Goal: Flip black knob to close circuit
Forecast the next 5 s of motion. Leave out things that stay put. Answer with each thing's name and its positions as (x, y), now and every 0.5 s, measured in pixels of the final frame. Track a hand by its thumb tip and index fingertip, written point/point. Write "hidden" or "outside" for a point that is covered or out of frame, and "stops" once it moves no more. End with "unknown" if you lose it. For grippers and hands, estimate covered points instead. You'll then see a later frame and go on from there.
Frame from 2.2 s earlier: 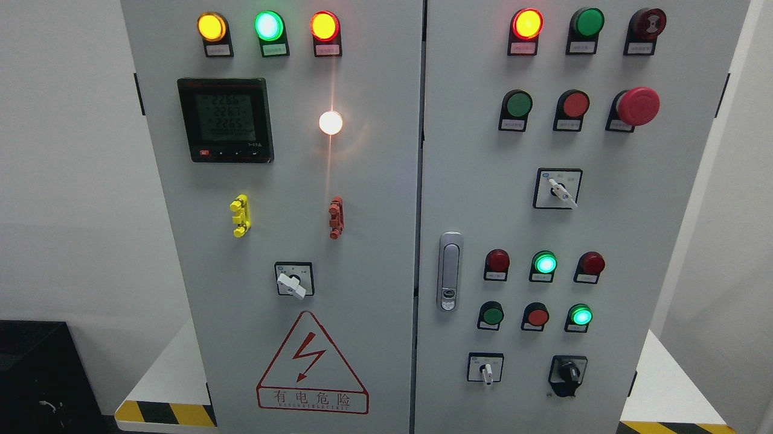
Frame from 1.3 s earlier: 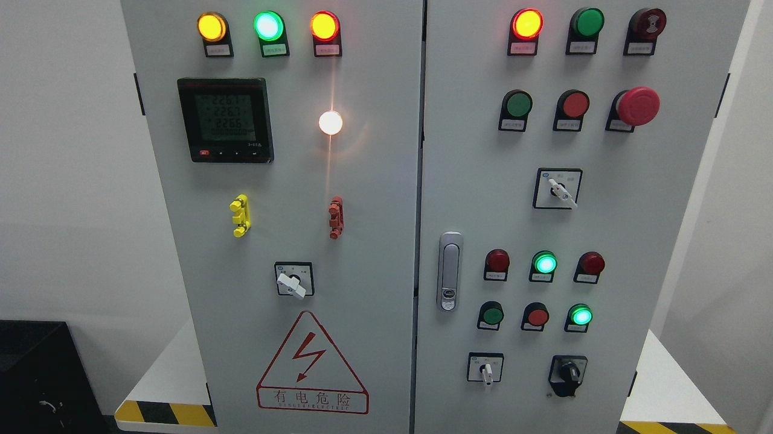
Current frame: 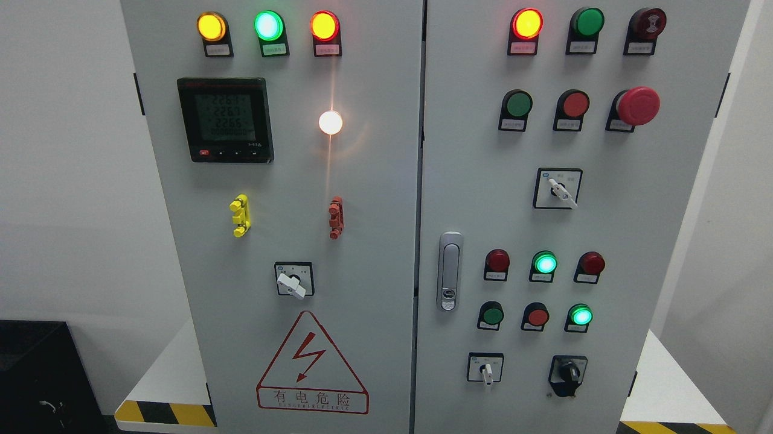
grey robot hand: outside outside outside outside outside outside outside outside (536, 421)/(582, 421) (547, 403)/(593, 404) (556, 393)/(603, 394)

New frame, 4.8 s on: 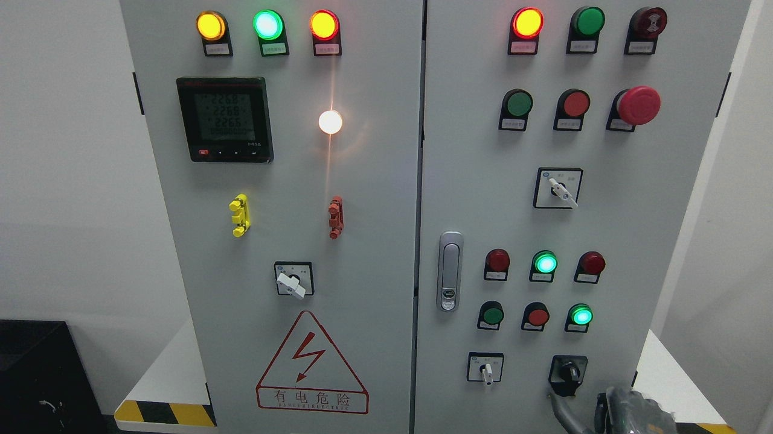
grey robot hand: (554, 397)/(601, 398) (558, 389)/(605, 389) (557, 387)/(605, 386) (558, 387)/(606, 386) (564, 388)/(614, 387) (572, 391)/(621, 388) (575, 392)/(623, 387) (573, 390)/(621, 385) (569, 387)/(617, 384) (561, 385)/(608, 382) (551, 393)/(598, 390)

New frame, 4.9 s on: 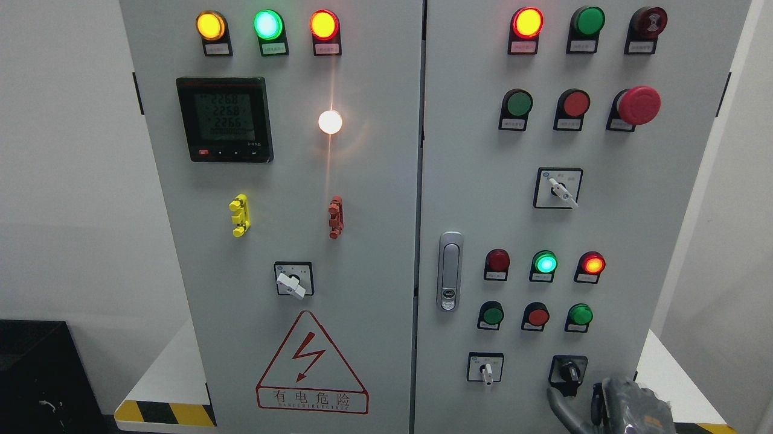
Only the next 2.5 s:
grey robot hand: (552, 391)/(598, 388) (548, 403)/(597, 397) (547, 417)/(578, 421) (549, 431)/(570, 422) (556, 433)/(573, 425) (568, 433)/(588, 423)

